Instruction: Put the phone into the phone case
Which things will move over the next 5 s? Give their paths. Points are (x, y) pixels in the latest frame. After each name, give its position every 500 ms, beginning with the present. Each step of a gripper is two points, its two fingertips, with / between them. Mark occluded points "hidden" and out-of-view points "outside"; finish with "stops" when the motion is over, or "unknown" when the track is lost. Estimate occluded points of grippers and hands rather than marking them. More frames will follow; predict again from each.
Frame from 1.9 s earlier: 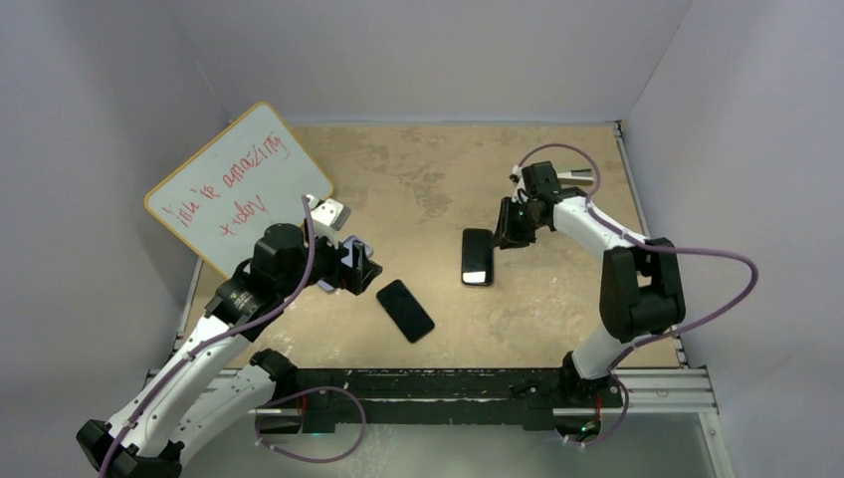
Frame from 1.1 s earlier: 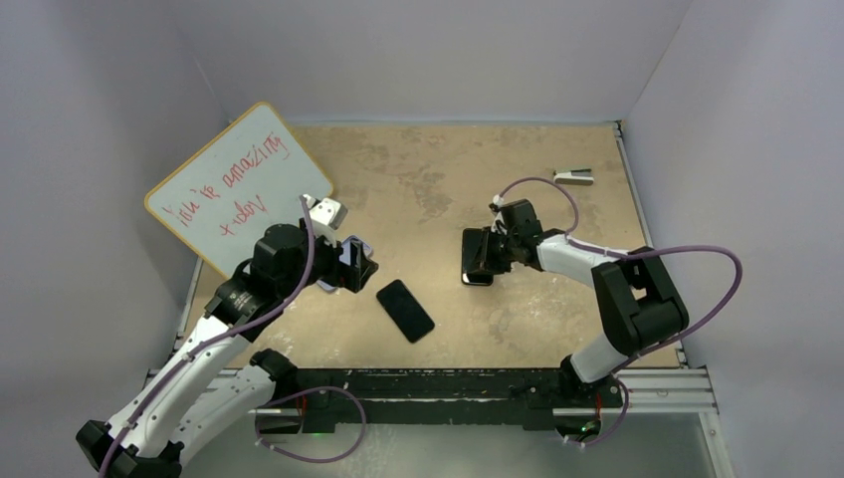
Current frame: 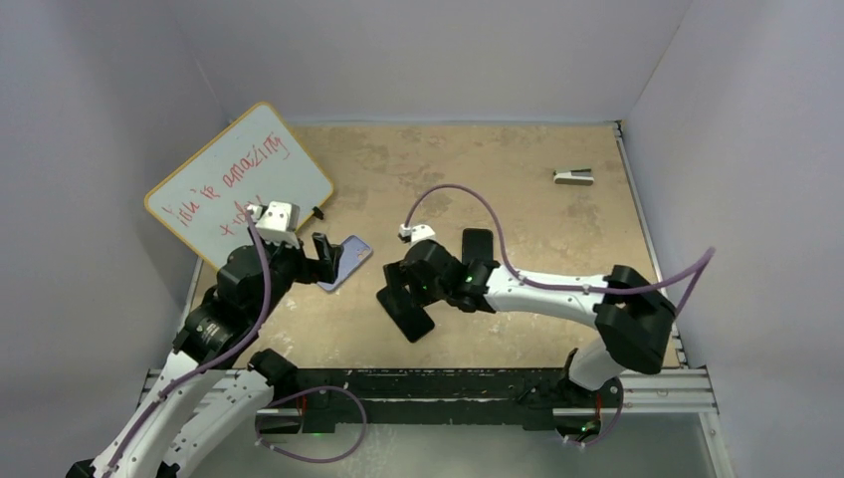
black phone: (405, 310) (405, 310) (405, 310) (405, 310) (436, 320) (454, 327) (460, 329) (463, 330) (463, 330) (450, 333) (446, 334)
robot's left gripper: (301, 238)/(341, 245) (292, 238)/(334, 242) (291, 239)/(334, 244) (296, 240)/(339, 244) (323, 253)/(361, 256) (334, 265)/(365, 264) (348, 260)/(370, 259) (368, 263)/(372, 264) (383, 264)/(384, 264) (373, 265)/(384, 269) (367, 267)/(381, 273)
robot's right gripper: (391, 301)/(424, 287) (383, 317)/(415, 299) (388, 318)/(419, 299) (394, 318)/(418, 303) (422, 325)/(447, 313) (444, 331)/(470, 322) (450, 333)/(475, 325) (450, 333)/(476, 325) (450, 333)/(476, 325) (454, 331)/(469, 326) (451, 330)/(468, 325)

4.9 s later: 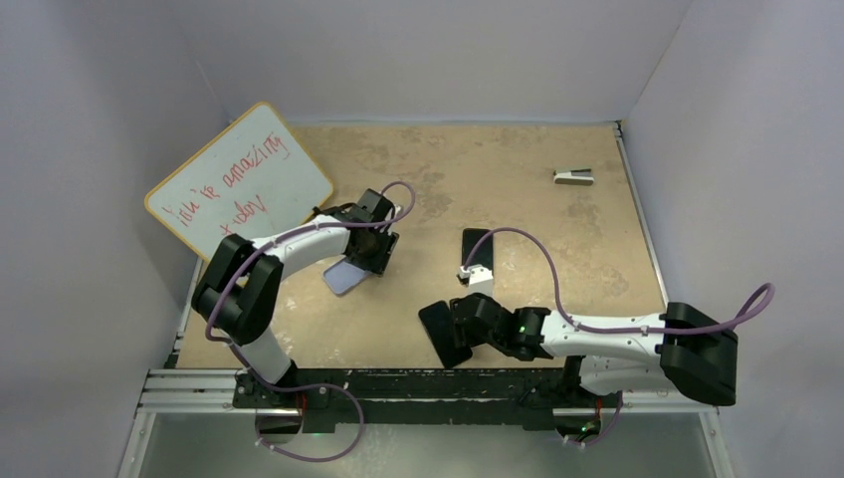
black phone: (446, 334) (446, 334) (446, 334) (446, 334) (446, 334) (448, 335) (461, 335) (468, 332) (468, 330) (467, 328) (462, 324)
lavender phone case: (353, 269) (357, 277) (368, 285) (375, 288) (383, 287) (393, 290) (400, 292) (402, 293) (411, 294) (421, 296) (421, 296)
robot's left gripper: (367, 267)/(381, 273) (373, 271)/(375, 272) (386, 272)/(387, 272) (393, 275)/(394, 275) (400, 274)/(401, 274) (410, 278)/(412, 277) (412, 279)/(425, 278) (384, 276)/(399, 276) (393, 289)/(402, 290) (400, 302)/(408, 302) (376, 277)/(406, 278)
robot's right gripper: (451, 330)/(468, 325) (444, 329)/(472, 321) (432, 335)/(465, 322) (424, 336)/(457, 320) (429, 334)/(459, 320) (432, 332)/(458, 320) (446, 332)/(473, 323) (451, 328)/(478, 321) (452, 325)/(479, 320) stops

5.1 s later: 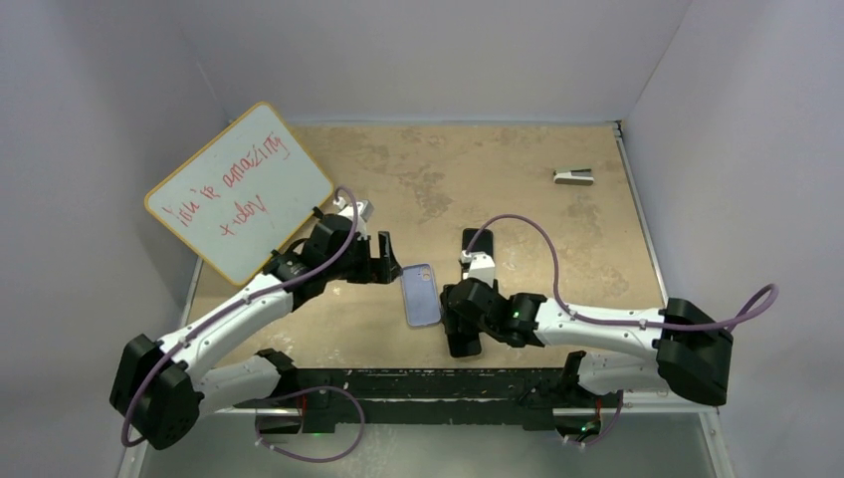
black phone: (460, 322) (428, 296) (419, 285) (420, 286) (422, 289) (422, 294) (422, 296) (422, 296) (422, 296) (419, 296) (414, 297)
robot's left gripper: (368, 268)/(400, 270) (329, 251)/(365, 253) (319, 251)/(357, 253) (318, 252)/(356, 253) (318, 252)/(356, 253) (319, 252)/(357, 253) (333, 257)/(369, 259) (376, 277)/(396, 277) (391, 284)/(405, 284) (399, 290)/(406, 290) (396, 300)/(403, 300)
robot's right gripper: (445, 317)/(472, 313) (411, 290)/(438, 285) (402, 279)/(429, 274) (400, 279)/(426, 273) (407, 284)/(433, 279) (406, 290)/(436, 284) (411, 283)/(440, 279) (422, 291)/(445, 290) (411, 292)/(436, 292) (407, 290)/(430, 291) (405, 292)/(422, 294)

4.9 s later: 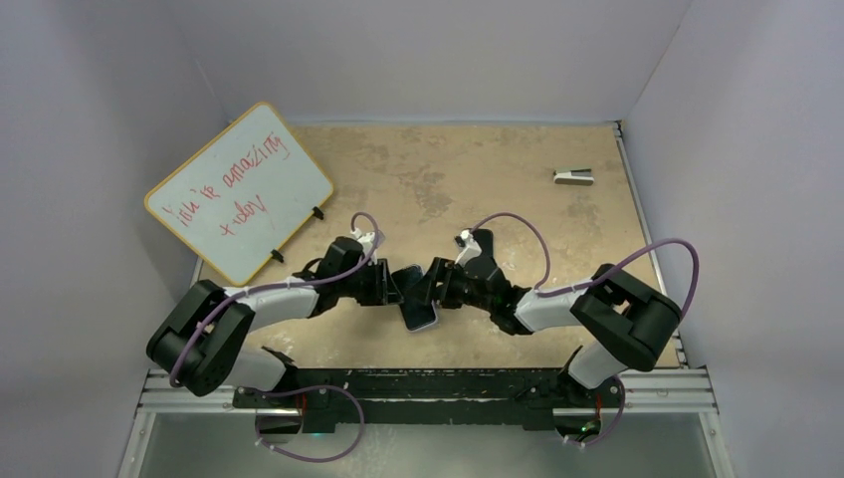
black phone: (414, 297) (410, 297) (411, 298) (423, 304) (423, 307) stops
lavender phone case: (415, 298) (411, 298) (413, 300) (424, 305) (425, 307) stops
robot's left gripper: (396, 299)/(403, 299) (397, 306)/(404, 305) (391, 296)/(405, 296) (381, 280)/(396, 279) (385, 304)/(398, 301) (395, 299)/(404, 296) (402, 289)/(407, 288) (409, 289)/(412, 289) stops
robot's right gripper: (405, 292)/(424, 294) (408, 296)/(416, 296) (412, 299)/(414, 299) (426, 304)/(427, 303) (424, 308)/(426, 308) (424, 311)/(431, 311) (421, 310)/(429, 310) (413, 307)/(421, 305) (415, 303)/(433, 301) (424, 301)/(435, 300) (424, 299)/(425, 299)

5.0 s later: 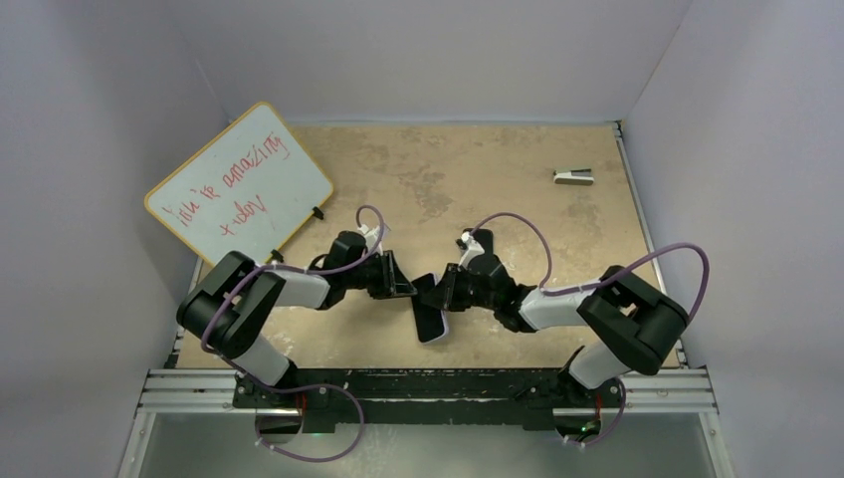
black phone: (429, 308) (429, 297) (428, 290) (422, 293) (423, 294) (423, 279) (423, 274) (424, 276) (424, 278) (422, 282) (425, 299)
lavender phone case: (430, 309) (430, 297) (428, 290) (422, 293) (423, 294) (423, 279) (423, 274) (424, 276) (424, 278) (422, 282) (425, 299)
robot's left gripper: (413, 293)/(418, 291) (396, 261)/(413, 264) (401, 264)/(409, 276) (407, 270)/(406, 272) (409, 274)/(409, 274) (406, 283)/(406, 287) (412, 298)/(413, 298) (412, 301)/(412, 302) (412, 304)/(412, 305) (408, 304)/(409, 306) (405, 268)/(412, 275)
robot's right gripper: (424, 299)/(425, 299) (425, 290)/(426, 290) (422, 277)/(422, 276) (417, 281)/(417, 280) (417, 284)/(417, 284) (420, 266)/(420, 266) (421, 260)/(421, 260) (421, 264)/(425, 263) (422, 254)/(428, 253) (422, 255)/(423, 254) (422, 276)/(423, 276)

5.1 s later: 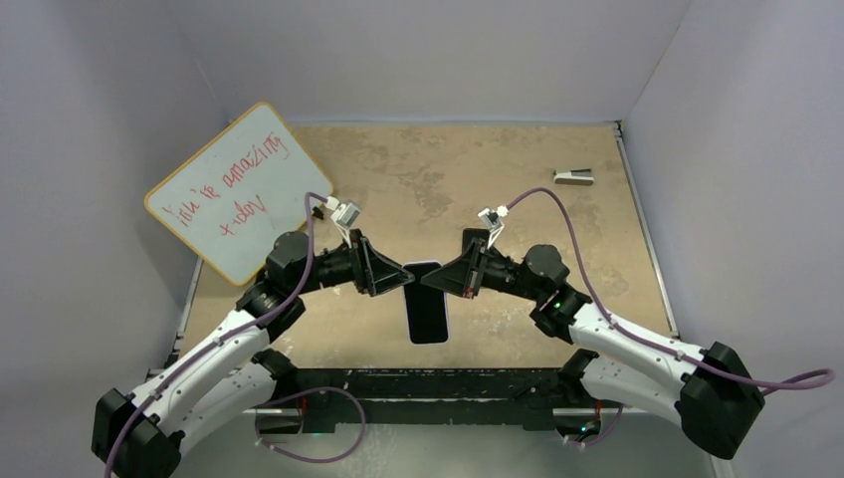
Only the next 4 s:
black phone: (426, 302) (426, 298) (423, 300) (407, 291) (397, 287) stops
lavender phone case: (426, 302) (426, 298) (423, 301) (407, 291) (398, 287) stops
robot's left gripper: (407, 268)/(413, 275) (411, 268)/(412, 269) (374, 248)/(401, 263) (351, 247)/(383, 263) (350, 249)/(382, 265) (347, 249)/(380, 264) (341, 247)/(377, 261) (335, 235)/(371, 244) (335, 231)/(369, 239)
robot's right gripper: (422, 278)/(423, 277) (423, 276)/(423, 276) (421, 276)/(423, 276) (396, 263)/(398, 263) (396, 262)/(402, 263) (402, 239)/(428, 242) (439, 233)/(470, 232) (474, 237)/(506, 236) (480, 250)/(512, 249)

